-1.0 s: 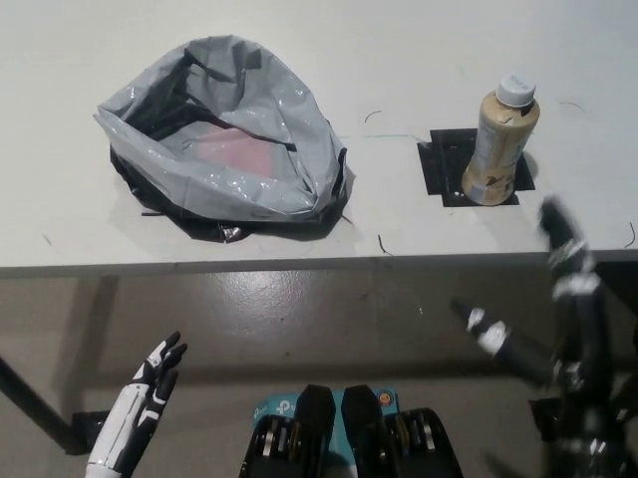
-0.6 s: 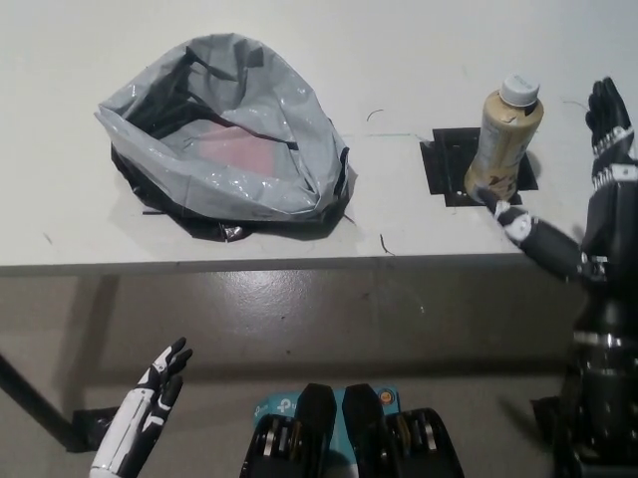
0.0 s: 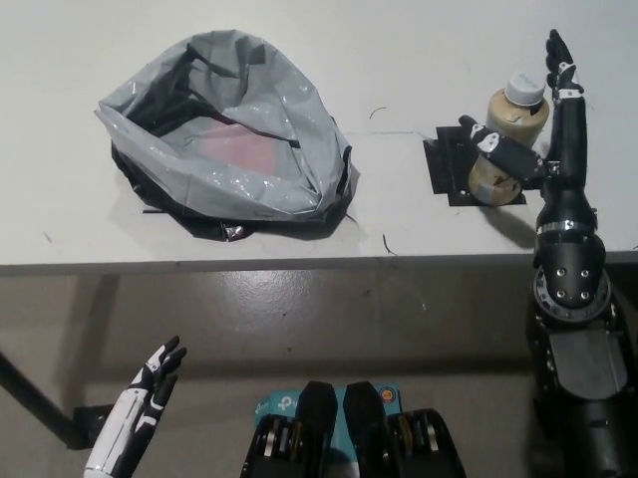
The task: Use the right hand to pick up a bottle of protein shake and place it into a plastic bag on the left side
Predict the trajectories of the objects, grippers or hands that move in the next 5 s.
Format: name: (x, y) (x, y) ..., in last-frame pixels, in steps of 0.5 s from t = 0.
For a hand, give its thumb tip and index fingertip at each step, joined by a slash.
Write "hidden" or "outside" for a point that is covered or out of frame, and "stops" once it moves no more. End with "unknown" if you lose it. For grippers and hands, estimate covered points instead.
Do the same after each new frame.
tan protein shake bottle with white cap: (504, 141) (504, 141) (504, 141) (503, 140) (503, 128) (528, 101) (528, 60) (367, 42) (237, 55) (215, 88) (230, 126)
left hand: (174, 375)/(177, 338) (173, 381)/(176, 343) (182, 388)/(177, 344) (199, 391)/(180, 344) (200, 387)/(176, 339) (195, 380)/(171, 332) (191, 376)/(168, 329) (178, 368)/(172, 326) (186, 364)/(186, 321) (202, 358)/(198, 311) (204, 358)/(201, 312)
right hand: (462, 118)/(554, 31) (490, 99)/(593, 12) (502, 95)/(610, 10) (476, 110)/(566, 29) (467, 130)/(529, 61) (496, 105)/(556, 83) (497, 64)/(557, 56) (345, 68)/(391, 18) (233, 96)/(253, 23) (225, 127)/(225, 50) (220, 145)/(211, 59)

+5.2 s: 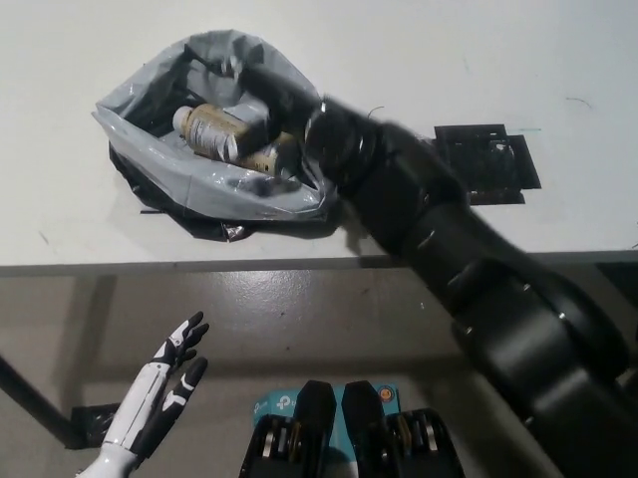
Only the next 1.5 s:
left hand: (204, 358)/(201, 313) (209, 358)/(202, 313) (205, 334)/(203, 293) (194, 298)/(197, 260)
right hand: (217, 151)/(204, 62) (212, 0)/(259, 0) (352, 147)/(396, 74) (418, 287)/(463, 178)

